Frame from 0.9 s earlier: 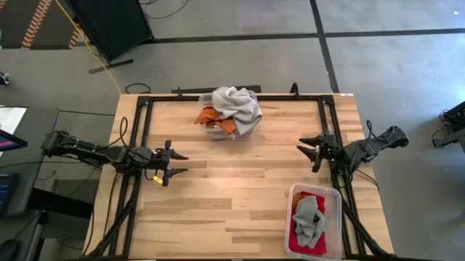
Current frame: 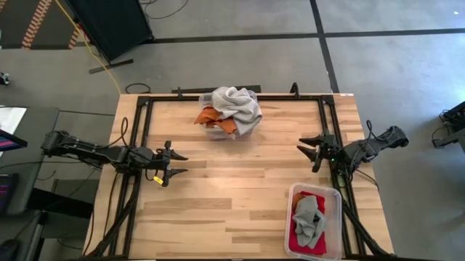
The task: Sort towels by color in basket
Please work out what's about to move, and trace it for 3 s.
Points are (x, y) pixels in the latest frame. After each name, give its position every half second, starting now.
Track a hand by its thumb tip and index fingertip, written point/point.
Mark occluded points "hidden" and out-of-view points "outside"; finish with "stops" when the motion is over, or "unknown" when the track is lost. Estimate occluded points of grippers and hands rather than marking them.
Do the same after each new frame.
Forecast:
human hand: outside (0, 249)/(3, 245) (2, 244)/(13, 241) (2, 247)/(12, 245) stops

